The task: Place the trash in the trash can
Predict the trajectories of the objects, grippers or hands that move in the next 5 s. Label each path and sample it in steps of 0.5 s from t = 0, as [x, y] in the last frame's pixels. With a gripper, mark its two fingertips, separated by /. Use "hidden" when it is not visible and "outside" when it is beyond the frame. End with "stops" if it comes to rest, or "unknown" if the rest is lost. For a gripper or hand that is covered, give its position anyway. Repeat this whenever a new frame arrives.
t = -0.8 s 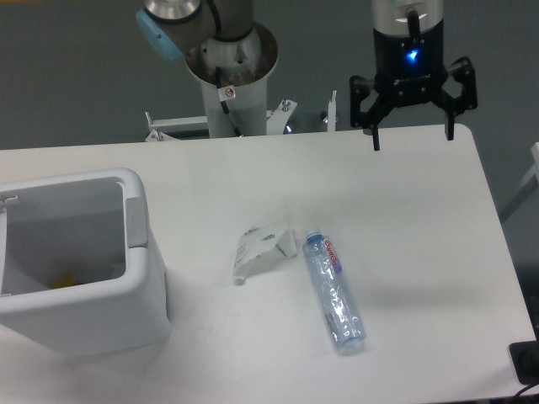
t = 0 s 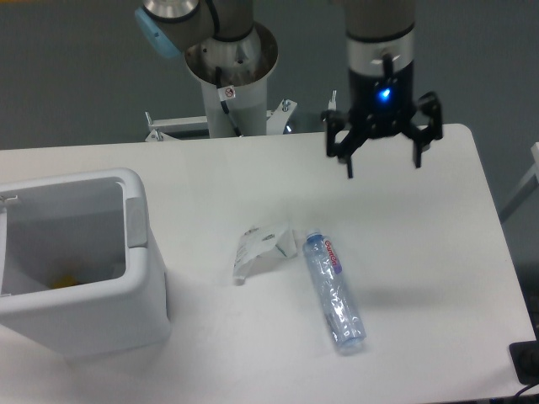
white crumpled wrapper: [263, 249] [263, 249] [263, 249] [261, 250] [265, 266] [276, 295] [217, 283] [113, 250] [63, 247] [89, 267] [92, 269]
gripper: [411, 161]/[350, 170] [331, 208]/[277, 207] [285, 232]/[248, 209] [284, 249]/[250, 223] [266, 239]/[266, 239] [263, 256]/[263, 256] [260, 260]/[260, 260] [92, 207]/[92, 207] [63, 214]/[41, 210] [133, 201]/[59, 189] [351, 238]/[298, 252]

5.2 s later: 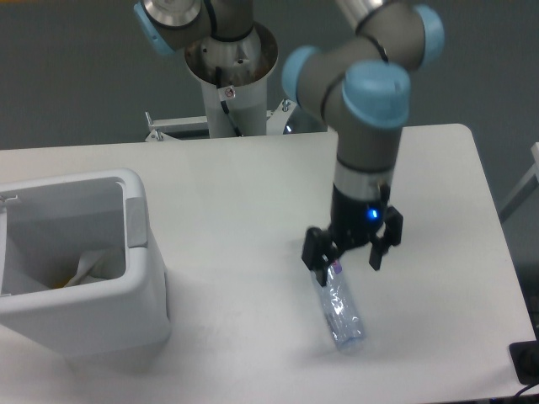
clear plastic bottle: [334, 291] [334, 291] [334, 291] [333, 291] [333, 291] [335, 290] [328, 278] [250, 253] [142, 249] [56, 250] [59, 265]
gripper: [372, 266]/[323, 280] [377, 310]/[333, 325] [368, 321]/[324, 333] [363, 327]/[320, 338] [359, 329]/[332, 336] [358, 328]/[334, 334] [376, 328]/[346, 338] [266, 289]/[219, 285] [87, 271]/[36, 254] [38, 304]/outside [55, 300]/outside

